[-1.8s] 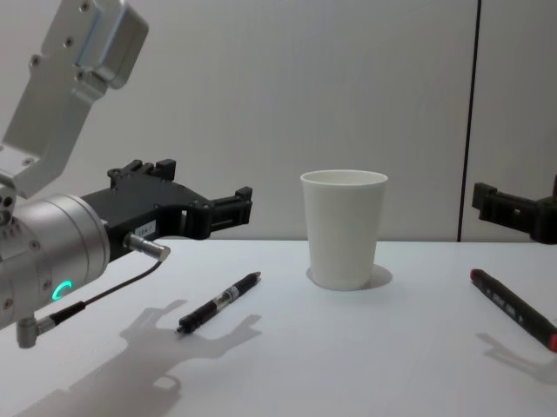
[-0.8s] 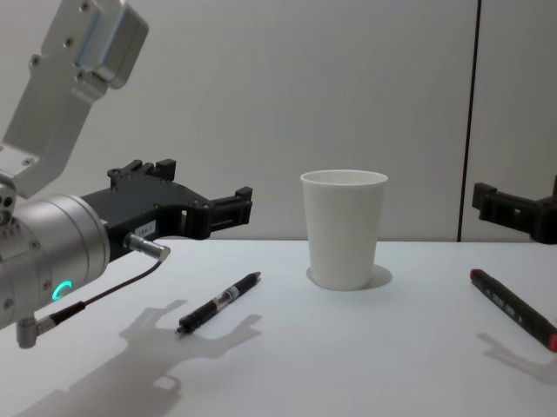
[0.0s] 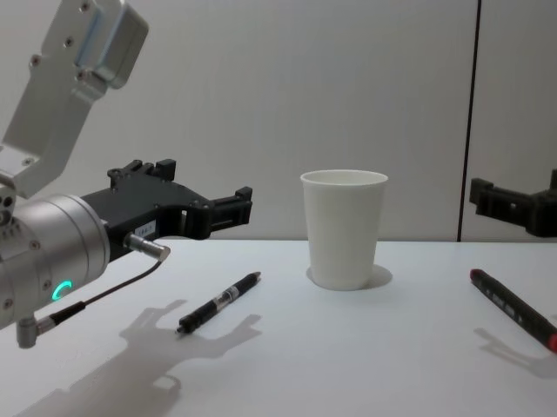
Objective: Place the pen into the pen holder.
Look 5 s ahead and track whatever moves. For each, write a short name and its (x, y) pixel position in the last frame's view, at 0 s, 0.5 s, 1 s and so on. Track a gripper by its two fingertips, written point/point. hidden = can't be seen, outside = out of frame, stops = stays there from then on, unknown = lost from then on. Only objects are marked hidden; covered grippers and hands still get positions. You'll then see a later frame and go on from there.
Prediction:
right gripper: (476, 194)/(555, 183) (473, 190)/(555, 181) (471, 186)/(552, 179) (470, 205)/(552, 198) (471, 244)/(555, 238) (460, 269)/(543, 263) (455, 279)/(538, 271) (454, 287)/(529, 278) (468, 286)/(506, 280) (475, 287)/(492, 280) (475, 287)/(492, 280)

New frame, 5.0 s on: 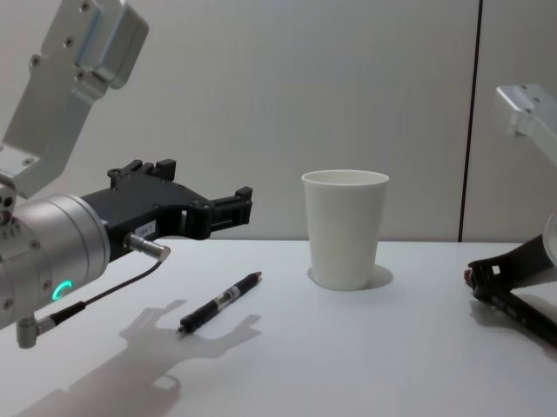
black marker with red ends: (514, 310) (514, 310) (513, 309) (490, 271) (473, 215) (461, 150) (449, 85) (429, 55) (397, 78) (373, 91) (360, 93)
right gripper: (475, 287)/(492, 280) (475, 287)/(492, 280) (473, 286)/(490, 279) (451, 244)/(467, 238) (439, 189)/(455, 184) (431, 125)/(449, 121) (423, 54)/(442, 51) (405, 22)/(425, 18) (372, 50)/(391, 45) (348, 65)/(367, 60) (336, 68)/(356, 62)

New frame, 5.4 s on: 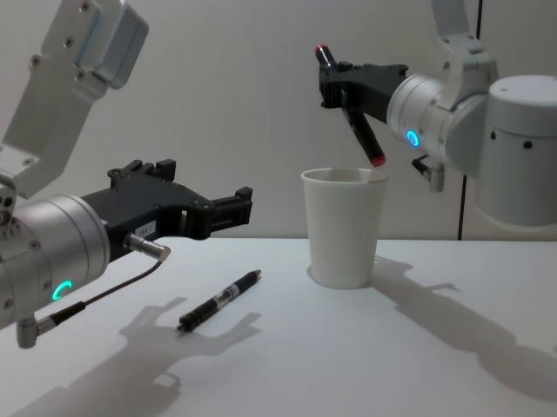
black marker with red ends: (350, 105) (349, 126) (349, 146) (343, 153) (339, 187) (335, 200) stops
right gripper: (326, 81)/(345, 75) (325, 100)/(344, 94) (324, 119)/(343, 114) (318, 127)/(337, 122) (303, 128)/(346, 120) (308, 117)/(371, 107) (349, 97)/(416, 87) (395, 96)/(462, 86) (436, 101)/(503, 91) (454, 133)/(525, 123) (466, 164)/(543, 153)

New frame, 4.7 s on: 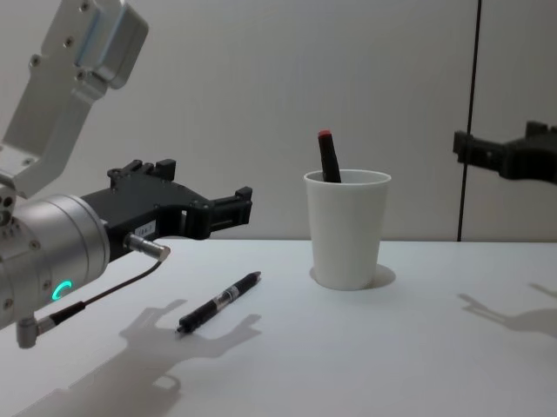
left gripper: (168, 171)/(245, 205) (168, 171)/(245, 205) (176, 191)/(252, 222) (177, 239)/(252, 266) (172, 262)/(245, 287) (166, 278)/(237, 301) (160, 293)/(230, 315) (161, 299)/(231, 321) (160, 287)/(228, 314) (160, 258)/(226, 288) (165, 257)/(228, 286)
right gripper: (460, 146)/(533, 135) (471, 176)/(549, 166) (478, 195)/(555, 185) stops

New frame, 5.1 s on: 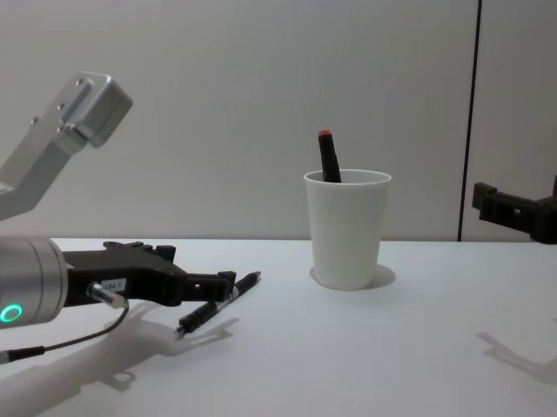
left gripper: (166, 258)/(228, 287) (176, 272)/(235, 299) (182, 281)/(239, 307) (187, 288)/(241, 313) (191, 295)/(243, 318) (195, 297)/(241, 317) (198, 298)/(239, 316) (201, 299)/(235, 315) (203, 301)/(233, 314) (205, 301)/(230, 313) (208, 302)/(226, 311)

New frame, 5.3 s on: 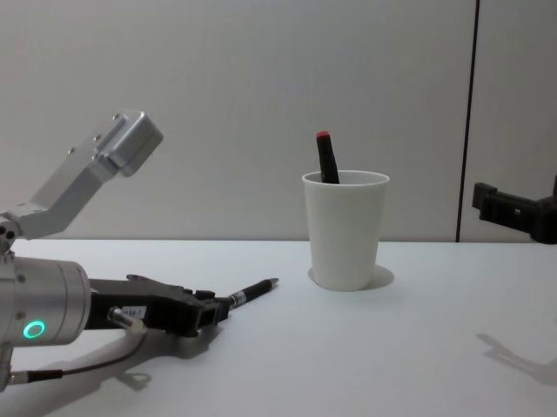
black ballpoint pen: (228, 303) (228, 303) (229, 303) (229, 303) (224, 301) (208, 282) (192, 233) (201, 169) (242, 107) (262, 89) (278, 74)
left gripper: (209, 302)/(225, 310) (209, 302)/(224, 310) (209, 302)/(223, 309) (209, 302)/(223, 309) (204, 300)/(218, 308) (188, 282)/(202, 289) (173, 233)/(185, 240) (183, 169)/(194, 178) (224, 104)/(234, 116) (242, 86)/(252, 100) (257, 71)/(267, 86)
right gripper: (480, 198)/(555, 189) (480, 198)/(555, 189) (480, 198)/(555, 189) (480, 198)/(555, 189) (480, 198)/(555, 189) (480, 198)/(555, 189) (480, 198)/(555, 189) (480, 198)/(555, 189) (480, 198)/(555, 189) (465, 161)/(542, 161) (453, 131)/(529, 139)

